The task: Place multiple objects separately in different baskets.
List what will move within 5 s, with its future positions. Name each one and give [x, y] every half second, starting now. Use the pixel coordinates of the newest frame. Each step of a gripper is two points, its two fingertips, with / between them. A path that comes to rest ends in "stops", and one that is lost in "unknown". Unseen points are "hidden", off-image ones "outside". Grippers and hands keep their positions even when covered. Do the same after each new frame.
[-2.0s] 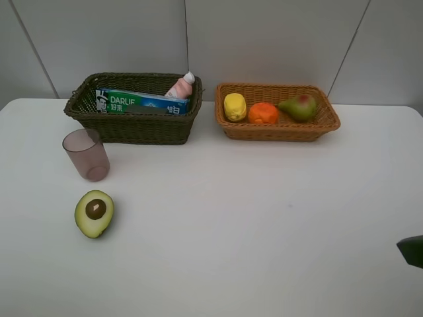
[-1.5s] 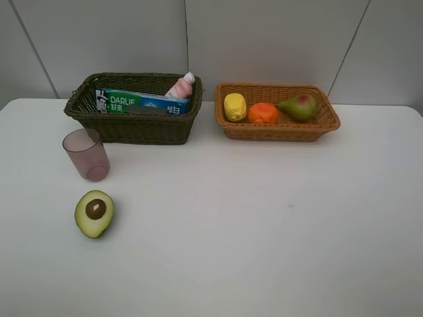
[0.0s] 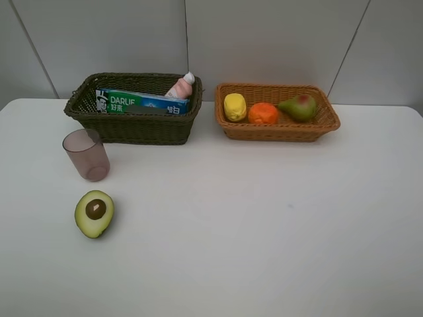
left gripper: outside outside outside outside outside outside outside [36, 116]/[32, 117] [61, 133]/[51, 131] [87, 151]/[71, 146] [113, 169]/[91, 161]

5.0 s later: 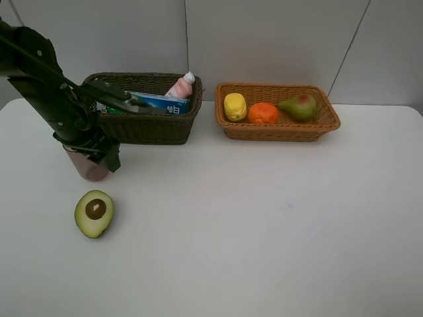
translucent pink cup: [87, 155] [87, 155] [87, 162] [87, 162] [82, 158] [71, 133] [66, 96] [74, 73] [93, 76] [96, 86] [97, 93]
left gripper: [115, 170]/[93, 162] [114, 175]/[93, 166] [105, 170]/[100, 168] [105, 170]/[100, 168] [102, 166]/[97, 164] [93, 140]/[88, 139] [90, 103]/[86, 102] [98, 80]/[93, 80] [112, 82]/[107, 81] [114, 90]/[109, 89] [114, 95]/[105, 92]

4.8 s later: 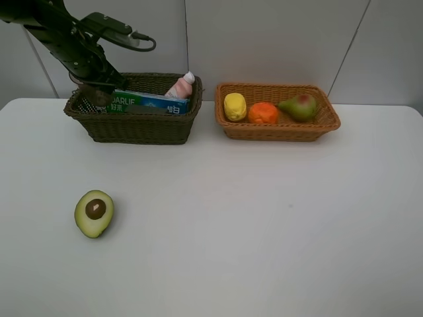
translucent pink cup: [93, 89] [101, 97] [107, 104] stops
left gripper: [111, 93]/[106, 92] [118, 97]/[104, 93] [123, 100]/[101, 93] [120, 99]/[98, 92] [108, 111]/[91, 104] [99, 152]/[91, 147] [101, 183]/[83, 178] [109, 203]/[70, 193] [107, 217]/[65, 209] [106, 226]/[64, 219] [112, 220]/[70, 216]

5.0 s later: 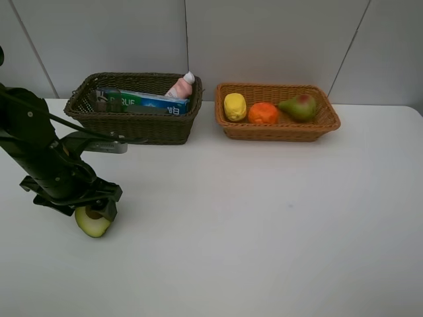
avocado half: [94, 214] [94, 214] [95, 214] [95, 214] [96, 215] [96, 210] [113, 180] [148, 132] [197, 95] [247, 71] [258, 74]
left gripper: [112, 220]/[71, 215] [111, 222]/[70, 217] [111, 223]/[70, 217] [107, 222]/[75, 218] [104, 221]/[78, 219] [105, 218]/[77, 216] [123, 187]/[95, 188] [157, 139]/[131, 140] [205, 101]/[182, 101] [253, 78]/[233, 77] [265, 79]/[246, 78]

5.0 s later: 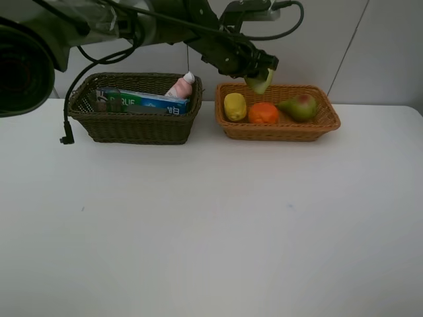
avocado half: [259, 74] [261, 76] [259, 84] [256, 90] [254, 95] stops
left gripper: [266, 79]/[247, 78] [268, 86]/[251, 83] [264, 94]/[249, 91] [265, 97]/[248, 93] [266, 100]/[247, 96] [264, 101]/[246, 97] [257, 103]/[243, 97] [235, 111]/[225, 104] [196, 126]/[187, 121] [157, 141]/[150, 138] [112, 166]/[106, 165]

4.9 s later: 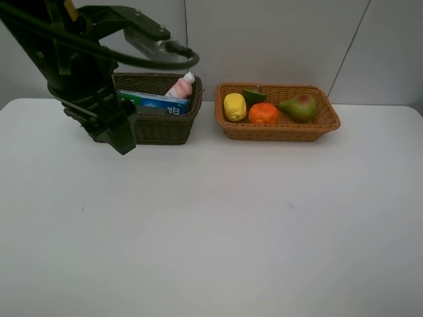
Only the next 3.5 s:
left gripper: [127, 153]/[121, 151] [65, 208]/[57, 210] [10, 260]/[1, 267] outside outside outside outside outside

